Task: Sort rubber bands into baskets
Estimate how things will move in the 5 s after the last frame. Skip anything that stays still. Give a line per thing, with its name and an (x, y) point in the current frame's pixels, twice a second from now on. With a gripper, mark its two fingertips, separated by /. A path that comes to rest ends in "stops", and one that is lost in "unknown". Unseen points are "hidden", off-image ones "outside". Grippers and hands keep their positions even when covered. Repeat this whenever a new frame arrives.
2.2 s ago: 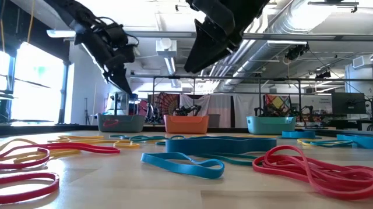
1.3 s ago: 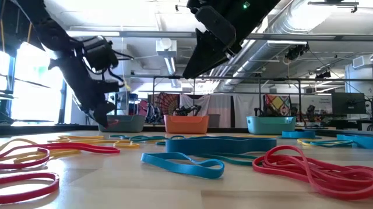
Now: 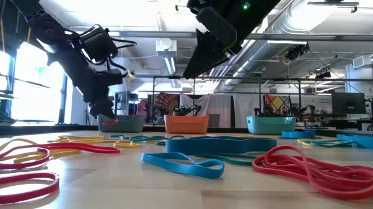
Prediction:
robot's left gripper: (113, 114)/(114, 117) (111, 116)/(112, 122) (116, 116)/(116, 118) (131, 100)/(131, 100) (127, 107)/(129, 108) (136, 89)/(139, 89) (143, 66)/(143, 64) (135, 48)/(133, 43) (134, 47)/(131, 42) (133, 50)/(130, 45) (133, 51)/(130, 46)
robot's right gripper: (186, 77)/(191, 76) (186, 77)/(191, 76) (186, 77)/(191, 76) (186, 77)/(191, 76) (185, 82)/(191, 83) (185, 83)/(188, 83) (217, 99)/(217, 99) (285, 112)/(280, 124) (289, 141)/(286, 150) (277, 129)/(277, 130) (287, 63)/(286, 65)

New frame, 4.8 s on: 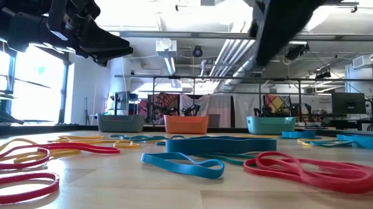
red rubber band: (318, 172) (318, 172) (318, 172) (283, 121) (245, 79) (189, 76) (168, 79) (156, 84) (143, 92) (130, 102) (117, 111)
red rubber band: (304, 172) (304, 172) (304, 172) (281, 164) (263, 158) stops
robot's left gripper: (133, 50)/(130, 45) (133, 53)/(129, 48) (132, 55)/(129, 50) (132, 58)/(129, 53) (131, 61)/(128, 56) (137, 60)/(135, 55) (160, 56)/(161, 49) (162, 56)/(162, 56) (145, 75)/(145, 75) (126, 89)/(126, 89) (120, 105)/(120, 105)
robot's right gripper: (259, 65)/(259, 65) (355, 139)/(336, 139) (344, 170)/(342, 170) (295, 94)/(295, 94) (232, 19)/(232, 19) (185, 33)/(185, 33) (157, 32)/(157, 32) (159, 32)/(159, 32) (167, 45)/(170, 43) (157, 45)/(157, 45) (149, 78)/(149, 78)

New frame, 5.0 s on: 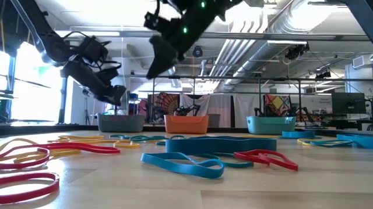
red rubber band: (117, 111) (117, 116) (117, 119) stops
red rubber band: (266, 159) (266, 159) (266, 159) (266, 159) (266, 159) (266, 158) (257, 141) (211, 102) (166, 79) (166, 77) (162, 87)
robot's left gripper: (120, 105)/(120, 105) (119, 105)/(124, 106) (136, 88)/(139, 88) (146, 79)/(147, 78) (148, 73)/(150, 71) (148, 72)/(150, 71) (149, 72)/(150, 70) (152, 65)/(152, 62) (166, 56)/(165, 48) (177, 57)/(178, 49) (171, 67)/(171, 67)
robot's right gripper: (149, 78)/(149, 78) (159, 69)/(159, 69) (191, 80)/(191, 80) (269, 96)/(261, 103) (270, 133)/(264, 137) (265, 156)/(261, 157) (255, 119)/(255, 119) (194, 68)/(194, 68) (170, 47)/(170, 47) (171, 46)/(171, 46) (175, 53)/(177, 53)

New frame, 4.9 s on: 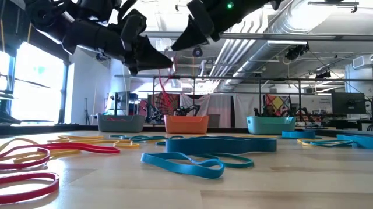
red rubber band: (167, 84) (142, 100) (132, 104) (121, 108) (119, 110) hidden hidden hidden hidden hidden hidden
robot's left gripper: (173, 65)/(174, 65) (144, 78)/(144, 78) (125, 94)/(125, 94) (125, 95)/(125, 95) (127, 100)/(127, 100) (128, 102)/(132, 103) (140, 90)/(138, 88) (101, 94)/(94, 88) (110, 83)/(107, 73) (94, 104)/(89, 99) (100, 128)/(94, 122)
robot's right gripper: (173, 50)/(174, 50) (177, 56)/(183, 56) (178, 58)/(184, 58) (179, 59)/(184, 59) (179, 59)/(184, 59) (180, 61)/(185, 61) (183, 66)/(188, 65) stops

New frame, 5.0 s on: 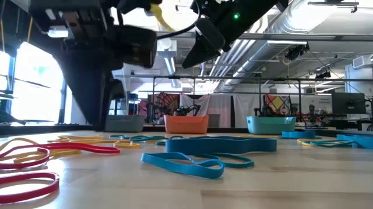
red rubber band: (54, 154) (55, 153) (61, 145) (86, 110) (108, 83) (115, 91) (122, 103) (124, 110) hidden hidden hidden
robot's left gripper: (100, 128)/(94, 122) (89, 148)/(84, 147) (86, 150)/(85, 150) (97, 88)/(97, 88) (113, 53)/(113, 53) (120, 62)/(120, 62) (127, 84)/(127, 84) (126, 104)/(126, 104) (124, 105)/(126, 106) (142, 86)/(142, 86) (85, 60)/(85, 60)
robot's right gripper: (184, 66)/(188, 66) (184, 67)/(188, 65) (185, 67)/(189, 65) (186, 68)/(190, 66) (186, 69)/(191, 67) (187, 69)/(191, 68) (186, 68)/(191, 68) (186, 68)/(191, 67) (187, 70)/(192, 70) (188, 72)/(190, 72) (177, 73)/(177, 73)

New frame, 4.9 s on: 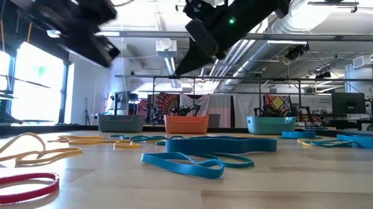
red rubber band: (27, 188) (27, 188) (27, 188) (27, 188) (25, 182) (29, 152) (84, 106) (114, 84) (113, 98) (116, 108) hidden
robot's left gripper: (108, 66)/(108, 66) outside outside outside outside outside (98, 38)/(98, 38) (115, 48)/(115, 48) (111, 72)/(111, 72) (111, 94)/(111, 94) (111, 92)/(111, 92)
robot's right gripper: (177, 73)/(177, 73) (177, 73)/(177, 73) (177, 73)/(177, 73) (177, 74)/(177, 74) (177, 76)/(177, 76) (178, 76)/(178, 76) (177, 78)/(177, 78) (179, 85)/(179, 85) (181, 87)/(181, 87) stops

